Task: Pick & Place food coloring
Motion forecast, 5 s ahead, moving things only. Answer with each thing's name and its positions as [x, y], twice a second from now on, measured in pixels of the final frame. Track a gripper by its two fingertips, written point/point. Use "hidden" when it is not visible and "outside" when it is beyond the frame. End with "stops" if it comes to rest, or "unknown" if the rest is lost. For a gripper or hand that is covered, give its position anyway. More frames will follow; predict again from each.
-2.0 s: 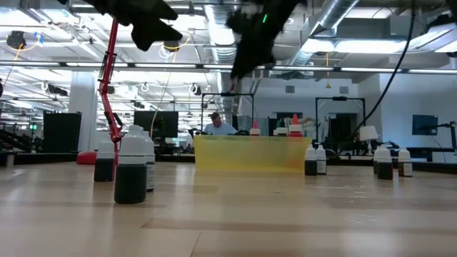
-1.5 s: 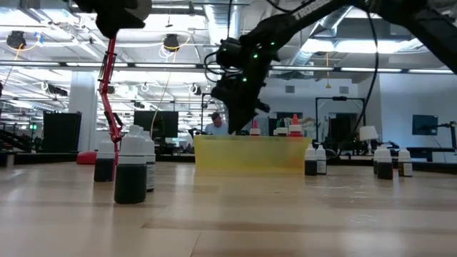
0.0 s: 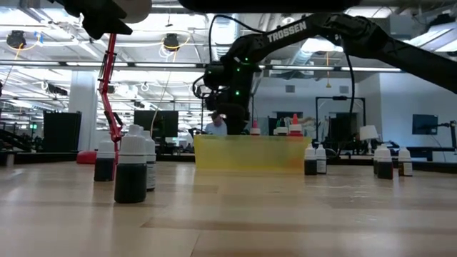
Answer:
robot's left gripper: [132, 33]/[126, 18] [133, 34]/[127, 20] [133, 35]/[129, 23] [133, 35]/[129, 23] [133, 35]/[129, 23] [128, 42]/[123, 32] [122, 47]/[114, 34] [125, 42]/[119, 28] [132, 40]/[127, 27] [140, 64]/[135, 56] [141, 72]/[136, 65]
robot's right gripper: [230, 147]/[231, 146] [234, 149]/[234, 149] [233, 150]/[232, 150] [231, 149]/[229, 147] [245, 106]/[246, 105] [257, 43]/[259, 50] [262, 12]/[260, 20] [335, 65]/[334, 65] [380, 112]/[383, 112] [408, 135]/[409, 131] [414, 162]/[414, 158]

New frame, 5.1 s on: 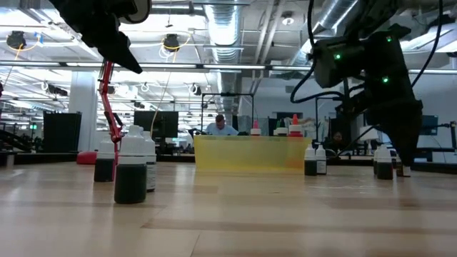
small white-capped food coloring bottle: [403, 163] [403, 163] [410, 163] [384, 121] [308, 95] [262, 119] hidden hidden hidden hidden hidden
robot's right gripper: [411, 165]/[411, 161] [402, 166]/[403, 164] [411, 165]/[412, 165] [398, 130]/[399, 131] [293, 82]/[296, 85] [254, 122]/[257, 122] [245, 148]/[247, 147] [241, 158]/[243, 157] [242, 158]/[243, 157] [239, 159]/[241, 156] [236, 131]/[239, 130]

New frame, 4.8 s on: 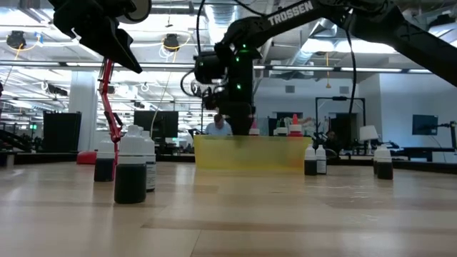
dark food coloring bottle with white cap: [385, 163] [385, 163] [385, 163] [385, 163] [385, 163] [385, 163] [385, 163] [386, 164] [390, 163] [387, 159] [366, 142]
robot's right gripper: [239, 149]/[242, 146] [252, 110]/[255, 111] [261, 13]/[259, 28] outside [343, 56]/[343, 59] [378, 115]/[388, 118] [387, 146]/[396, 147] [373, 150]/[382, 151] [387, 176]/[395, 174] [389, 166]/[395, 165] [369, 146]/[373, 147]

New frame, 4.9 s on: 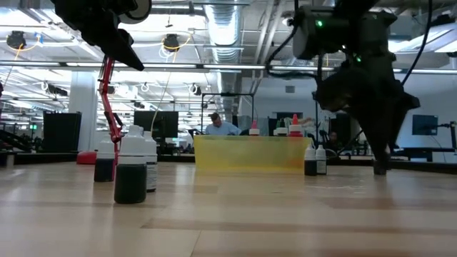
dark food coloring bottle with white cap: [384, 155] [291, 93] [261, 96] [237, 114] [226, 133] [240, 140] [241, 145] [242, 148] [240, 148] stops
robot's left gripper: [143, 69]/[136, 62] [143, 69]/[136, 62] [143, 69]/[135, 63] [139, 74]/[131, 68] [134, 78]/[126, 72] stops
robot's right gripper: [382, 155]/[386, 156] [288, 95]/[293, 98] [256, 99]/[260, 101] [231, 117]/[235, 119] [225, 134]/[229, 135] [238, 142]/[242, 142] [241, 152]/[245, 152] [241, 152]/[245, 152] [235, 151]/[240, 152] stops

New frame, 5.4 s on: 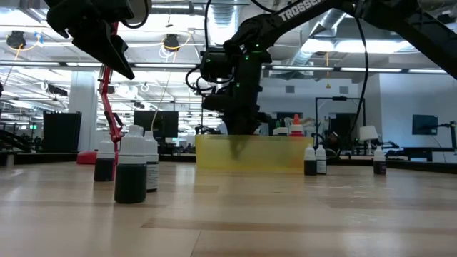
robot's right gripper: [234, 151]/[238, 151] [236, 151]/[239, 152] [236, 151]/[242, 152] [236, 151]/[242, 152] [235, 147]/[245, 148] [259, 106]/[264, 107] [306, 75]/[306, 79] [425, 101]/[426, 101] outside outside outside

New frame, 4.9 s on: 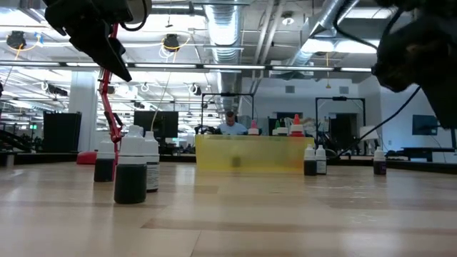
dark food coloring bottle with white cap: hidden hidden hidden hidden [374, 173] [316, 170] stops
robot's right gripper: [454, 128]/outside outside outside outside [443, 143]/[445, 144] [366, 145]/[385, 149] [329, 140]/[343, 141] [312, 145]/[329, 147] [318, 172]/[332, 171] [315, 156]/[326, 157] [322, 158]/[329, 159]

